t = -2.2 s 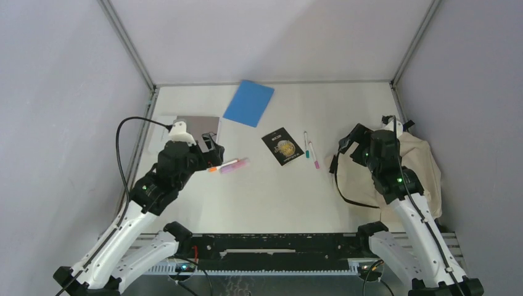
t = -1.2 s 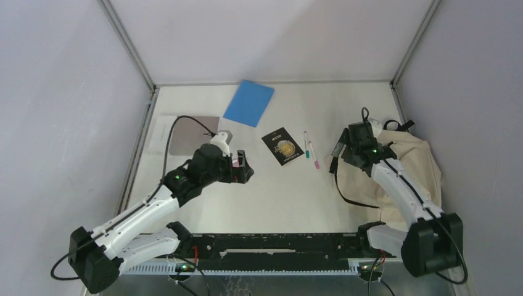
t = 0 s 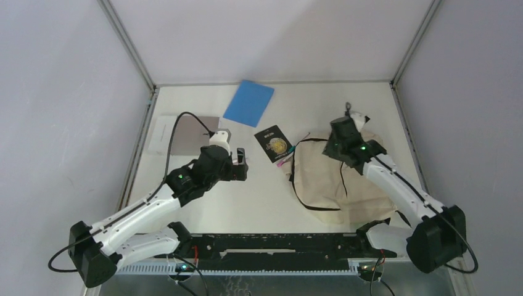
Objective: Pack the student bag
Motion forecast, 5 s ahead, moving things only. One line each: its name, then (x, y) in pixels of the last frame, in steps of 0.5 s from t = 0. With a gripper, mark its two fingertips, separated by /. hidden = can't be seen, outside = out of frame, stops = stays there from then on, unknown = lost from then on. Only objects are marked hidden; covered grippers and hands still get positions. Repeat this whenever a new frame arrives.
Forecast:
robot's left gripper: (223, 164)/(247, 166) (269, 158)/(288, 160) (302, 159)/(308, 160) (310, 152)/(324, 154) (285, 161)/(300, 161) (305, 167)/(317, 168) (295, 154)/(311, 156) (311, 162)/(323, 164) (304, 171)/(314, 171) (302, 172)/(312, 172) (319, 167)/(330, 168)
robot's right gripper: (327, 149)/(335, 152) (346, 164)/(357, 169) (337, 165)/(351, 169) (338, 166)/(352, 170) (347, 173)/(347, 173) (352, 176)/(352, 176) (351, 176)/(351, 176) (343, 166)/(351, 170) (329, 171)/(343, 173) (346, 172)/(346, 172) (347, 172)/(347, 172)

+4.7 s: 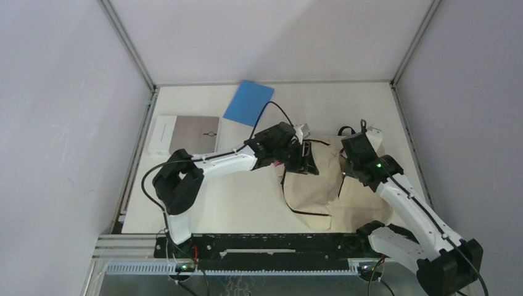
beige backpack: (339, 182) (339, 183) (339, 184) (338, 184) (345, 185) (351, 186) stops
white marker with teal cap: hidden hidden hidden hidden (300, 142) (300, 142) (300, 142) (300, 142) (299, 141) (297, 139) (314, 153)
robot's left gripper: (308, 172)/(318, 172) (321, 167)/(334, 167) (325, 159)/(338, 160) (328, 160)/(328, 160) (324, 159)/(328, 160) (313, 147)/(328, 153) (283, 141)/(295, 146) (293, 130)/(306, 135) (294, 138)/(301, 141) (296, 140)/(296, 140) (309, 116)/(309, 116)
robot's right gripper: (351, 168)/(351, 168) (345, 173)/(345, 173) (346, 173)/(346, 173) (350, 171)/(350, 171) (355, 169)/(355, 169) (369, 171)/(369, 171) (365, 171)/(365, 171) (363, 170)/(363, 170) stops

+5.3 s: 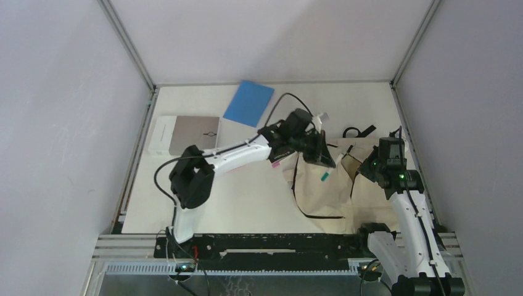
white marker with teal cap: (332, 168) (345, 180) (350, 178) hidden hidden hidden hidden hidden hidden hidden hidden
robot's left gripper: (334, 164)/(334, 164) (344, 181)/(344, 181) (359, 170)/(359, 170) (354, 176)/(363, 174) (350, 176)/(352, 176) (304, 175)/(310, 179) (275, 155)/(281, 159) (282, 153)/(288, 157) (283, 157)/(287, 159) (279, 160)/(283, 163) (279, 165)/(282, 167)

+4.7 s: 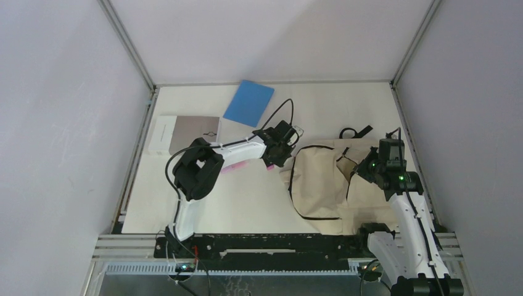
white marker with pink cap: (280, 162) (281, 166) (283, 166) (285, 155) (311, 163) (337, 171) (350, 173) hidden hidden hidden hidden
robot's left gripper: (279, 162)/(282, 164) (278, 168)/(282, 171) (280, 169)/(280, 169) (280, 153)/(280, 153) (314, 162)/(314, 162) (335, 183)/(335, 183) (350, 176)/(356, 173) (345, 179)/(351, 177) (292, 166)/(301, 171) (233, 162)/(245, 164) (234, 161)/(245, 167)

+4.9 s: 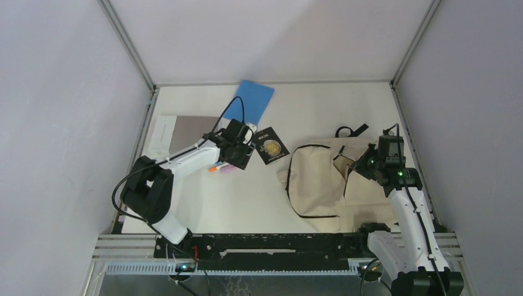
pink highlighter: (235, 166) (234, 167) (234, 168) (243, 176) (250, 178) (248, 169) (290, 170) (321, 177) (343, 179) (345, 175) (345, 175)
robot's left gripper: (233, 160)/(245, 165) (234, 165)/(244, 171) (235, 164)/(244, 169) (243, 172)/(249, 174) (251, 175)/(255, 176) (248, 165)/(252, 165) (290, 163)/(293, 163) (327, 167)/(330, 166) (349, 175)/(352, 174) (351, 173)/(359, 170) (341, 175)/(347, 174)

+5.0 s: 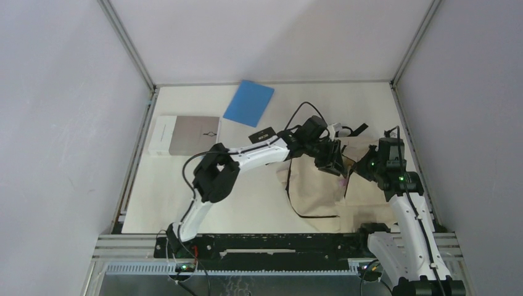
white marker with orange cap: hidden hidden (223, 165) (223, 165) (223, 165) (223, 165) (223, 165) (223, 168) (221, 174) (226, 172) (281, 173)
robot's left gripper: (341, 175)/(347, 174) (329, 183)/(333, 184) (346, 180)/(348, 180) (321, 192)/(326, 194) (239, 155)/(253, 157) (225, 158)/(236, 156) (218, 163)/(231, 154) (221, 170)/(231, 161) (222, 177)/(223, 175) (226, 176)/(226, 175) (276, 174)/(277, 174)

